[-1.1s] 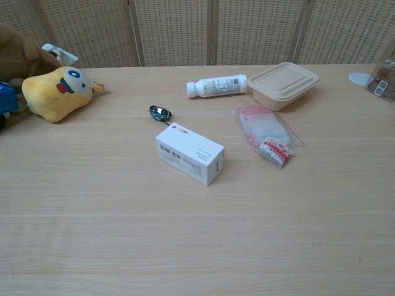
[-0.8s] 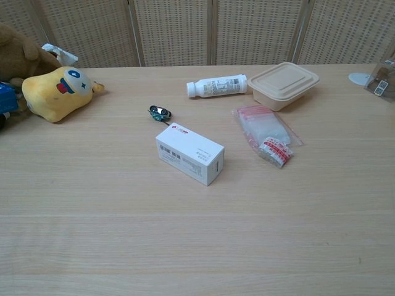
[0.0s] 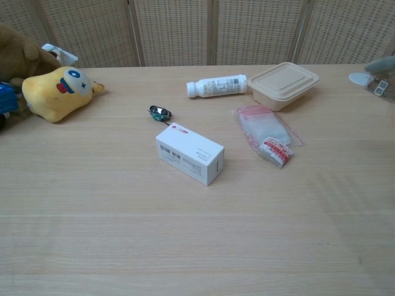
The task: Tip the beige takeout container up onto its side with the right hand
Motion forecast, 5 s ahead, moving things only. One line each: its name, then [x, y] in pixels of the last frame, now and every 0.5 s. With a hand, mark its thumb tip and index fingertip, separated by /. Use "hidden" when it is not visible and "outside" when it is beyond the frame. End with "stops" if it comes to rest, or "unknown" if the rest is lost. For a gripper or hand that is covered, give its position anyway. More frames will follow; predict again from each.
beige takeout container: [283, 85] [283, 85] [283, 85] [283, 85] [285, 86] [285, 86] [284, 86] [285, 87] [293, 92] stops
right five-fingered robot hand: [394, 134]/[365, 68] [349, 121]/[319, 59] [323, 108]/[301, 57] [313, 120]/[288, 77] [329, 126]/[300, 83] [352, 123]/[317, 79] [316, 124]/[291, 81] [328, 144]/[293, 100] [357, 145]/[309, 99] [318, 101]/[273, 58] [304, 101]/[264, 62]

